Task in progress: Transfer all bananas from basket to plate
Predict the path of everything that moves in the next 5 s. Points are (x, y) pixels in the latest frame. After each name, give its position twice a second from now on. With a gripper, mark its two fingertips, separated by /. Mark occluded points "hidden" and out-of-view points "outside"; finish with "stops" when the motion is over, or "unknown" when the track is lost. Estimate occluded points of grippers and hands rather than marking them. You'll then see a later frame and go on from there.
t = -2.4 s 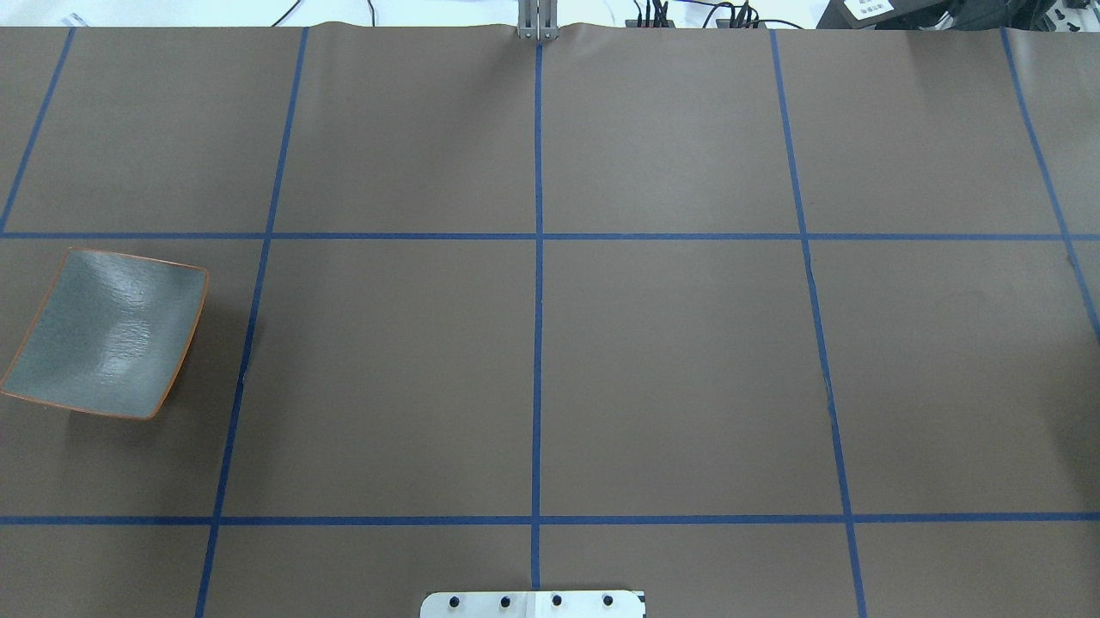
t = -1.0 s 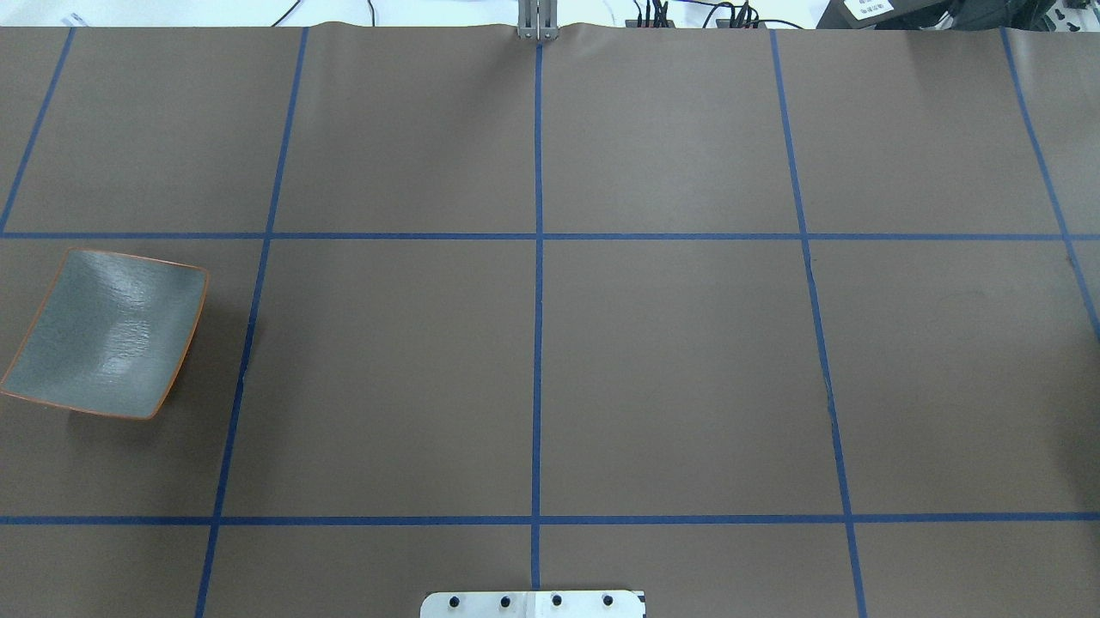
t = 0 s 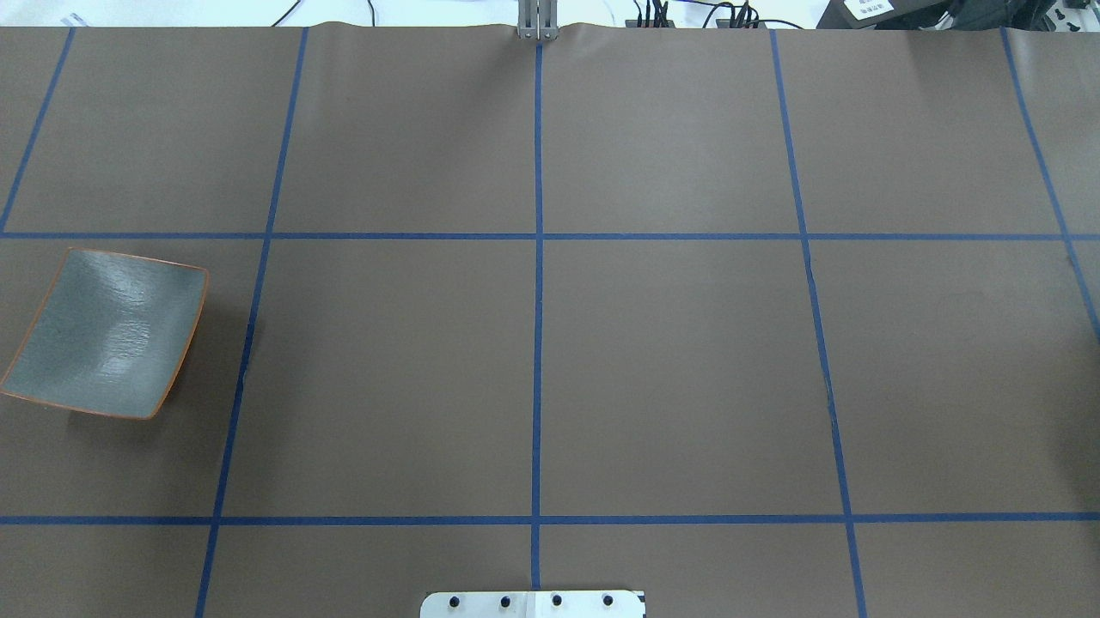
bright yellow banana: hidden hidden hidden (1055, 249) (874, 224) (706, 206) (609, 217) (570, 227) (565, 238) stops
robot's left gripper: outside outside outside outside (132, 127)/(190, 119) (263, 125)/(318, 104) (371, 161)/(421, 130) (468, 202)/(513, 163) (497, 199)/(539, 158) (518, 205)/(557, 166) (541, 224)/(580, 189)
robot's right gripper: outside outside outside (1083, 259)/outside (860, 216)/(884, 215) (705, 218)/(730, 221) (595, 238)/(621, 244) (574, 246)/(599, 253) (572, 259)/(596, 267) (564, 265)/(587, 275) (562, 261)/(585, 271)

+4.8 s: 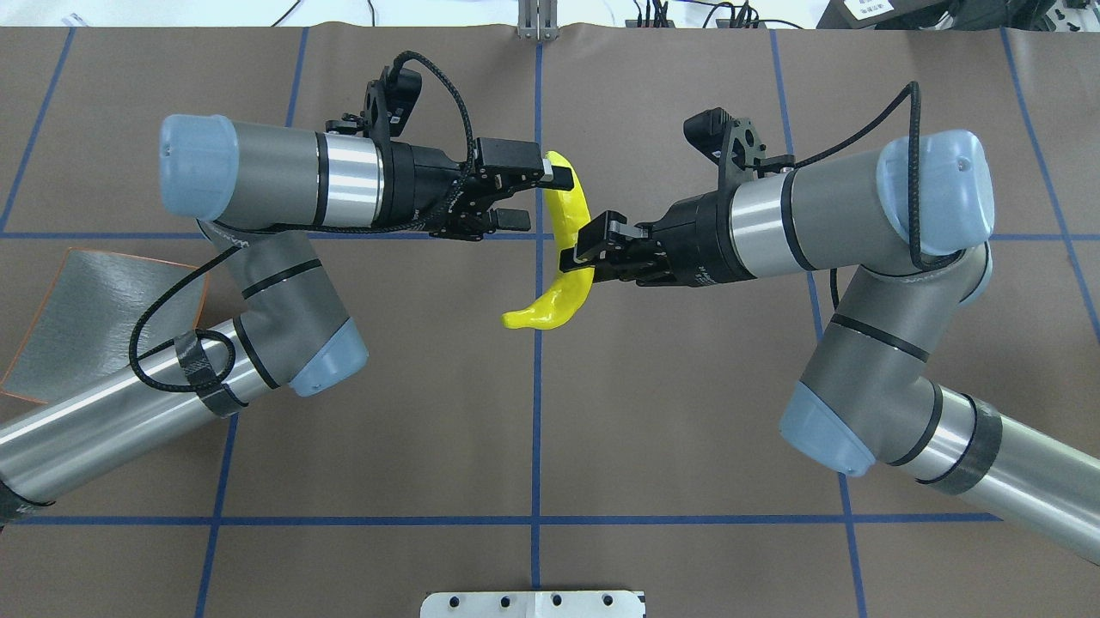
bright yellow banana: (560, 244) (559, 238) (559, 237) (559, 237) (495, 223) (315, 202) (140, 242) (70, 300) (67, 305) (67, 309) (87, 312)
robot's left gripper: (529, 217)/(569, 180) (549, 235)/(588, 201) (568, 238)/(594, 217) (577, 236)/(594, 222) (542, 230)/(559, 216) (339, 204)/(353, 192) (163, 241)/(179, 235) (91, 295)/(109, 292) (85, 305)/(104, 302) (88, 306)/(107, 303) (94, 309)/(113, 306)
robot's right gripper: (563, 263)/(586, 273) (561, 258)/(584, 268) (561, 256)/(584, 267) (565, 254)/(590, 266) (671, 231)/(714, 258) (790, 203)/(829, 235) (832, 209)/(873, 238) stops

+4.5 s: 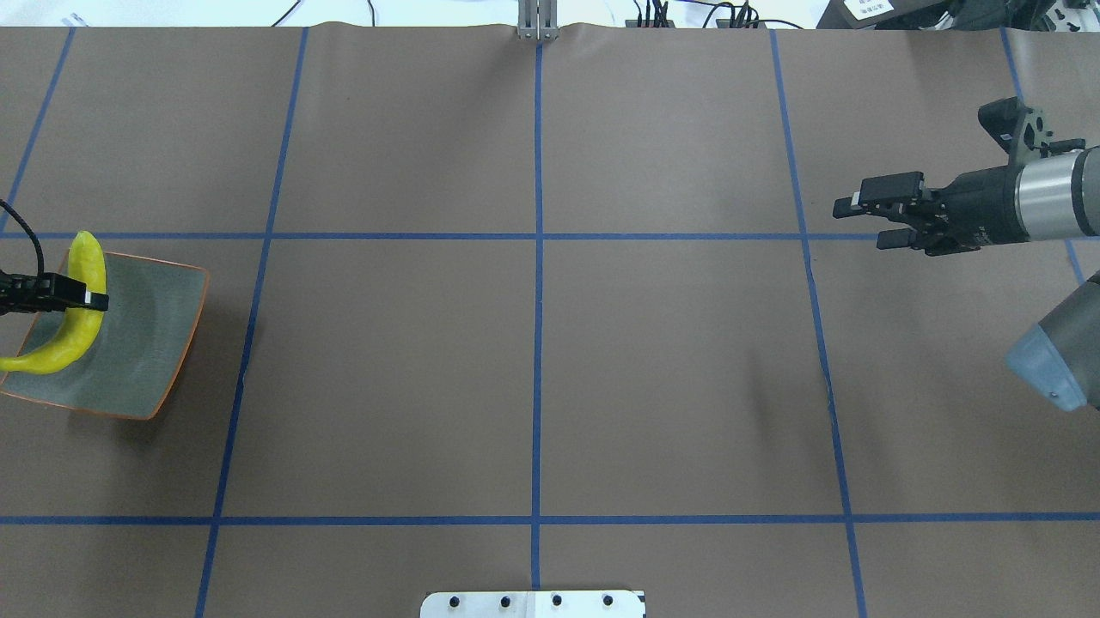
bright yellow banana: (67, 309) (87, 312) (108, 316) (120, 318) stops
robot's left gripper: (88, 306)/(107, 303) (94, 309)/(113, 307) (99, 310)/(124, 307) (108, 300)/(135, 298) (58, 254)/(86, 250) (9, 233)/(40, 234) stops
robot's right gripper: (835, 212)/(875, 240) (835, 212)/(875, 241) (835, 209)/(876, 238) (867, 191)/(907, 221) (1018, 189)/(1064, 205) outside outside outside outside outside outside

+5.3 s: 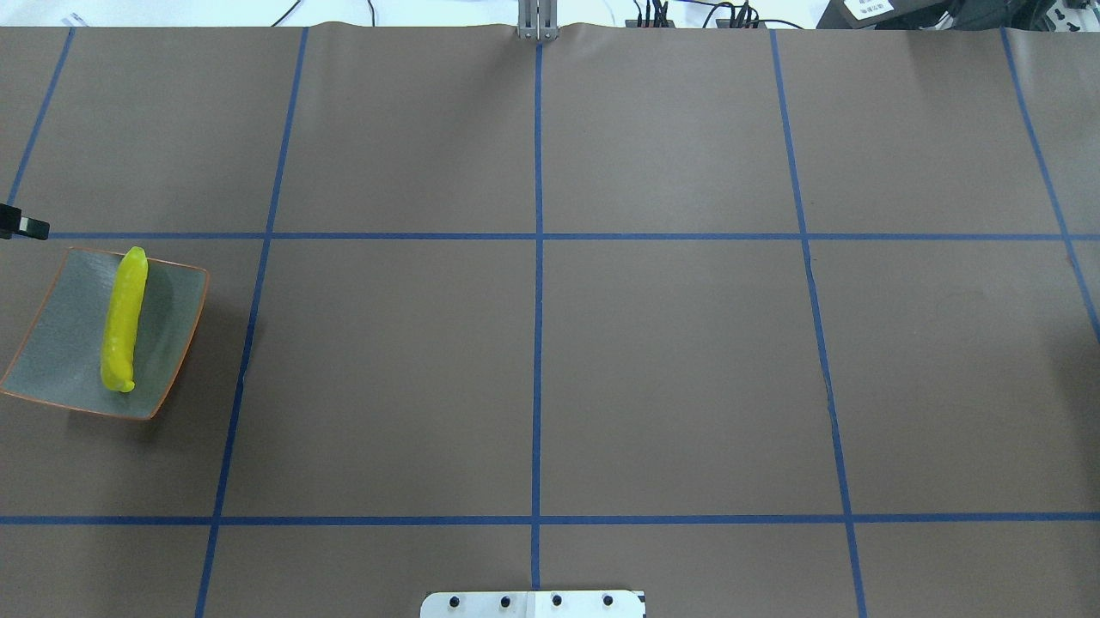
golden yellow banana: hidden hidden (1028, 136) (856, 137) (700, 170) (596, 201) (542, 221) (528, 221) (519, 217) stops
robot's left gripper: (12, 231)/(46, 232) (28, 217)/(62, 215) (115, 163)/(149, 151) (246, 146)/(280, 128) (334, 138)/(370, 117) (410, 153)/(448, 134) (456, 163)/(496, 146) (484, 173)/(526, 152) (501, 188)/(544, 164) (509, 191)/(548, 170) (520, 189)/(543, 176)
robot's right gripper: outside outside (1083, 158)/outside (848, 133)/(875, 143) (687, 171)/(712, 184) (593, 204)/(619, 216) (536, 227)/(563, 237) (515, 225)/(543, 235) (510, 217)/(538, 227) (510, 211)/(538, 221) (510, 208)/(539, 219)

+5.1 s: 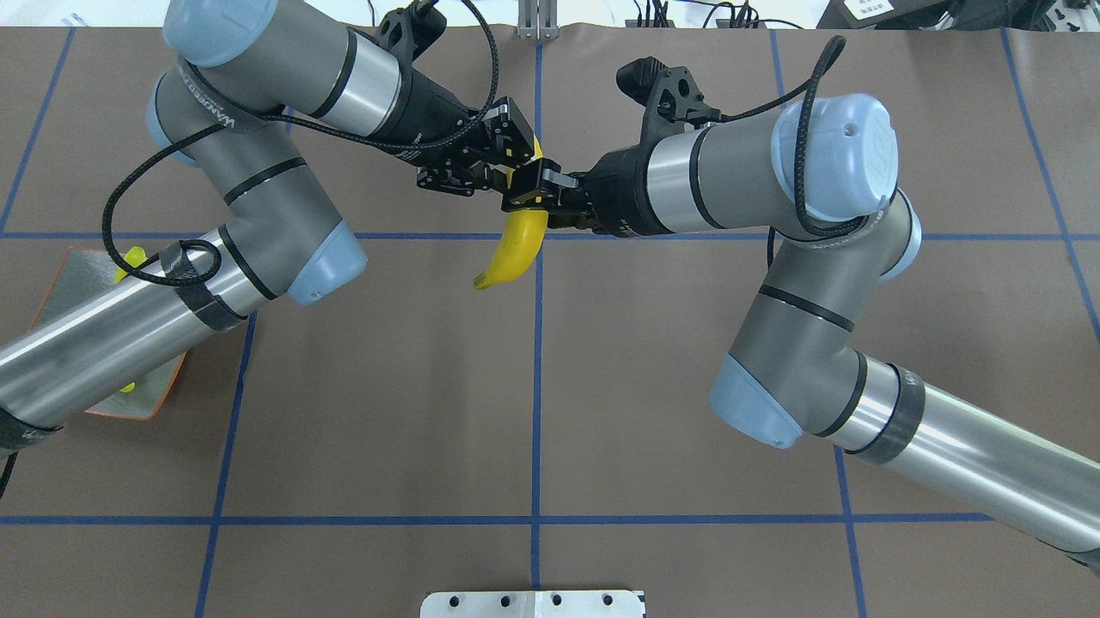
golden yellow banana: (519, 213) (440, 229) (265, 234) (141, 235) (52, 268) (50, 302) (69, 313) (81, 318) (88, 319) stops
robot's left gripper: (519, 190)/(542, 176) (453, 216)/(474, 203) (275, 222)/(294, 214) (135, 227)/(157, 223) (47, 252)/(76, 247) (49, 300)/(81, 296) (64, 298)/(95, 294) (45, 294)/(111, 287) (50, 280)/(125, 275) (86, 259)/(157, 256) (103, 250)/(174, 248)
robot's right gripper: (511, 207)/(547, 220) (595, 212)/(653, 235) (692, 201)/(745, 224) (735, 205)/(788, 228) (744, 209)/(797, 232) (746, 211)/(799, 233) (746, 210)/(799, 232) (763, 199)/(816, 223) (839, 183)/(892, 208) (1030, 209)/(1091, 224) outside

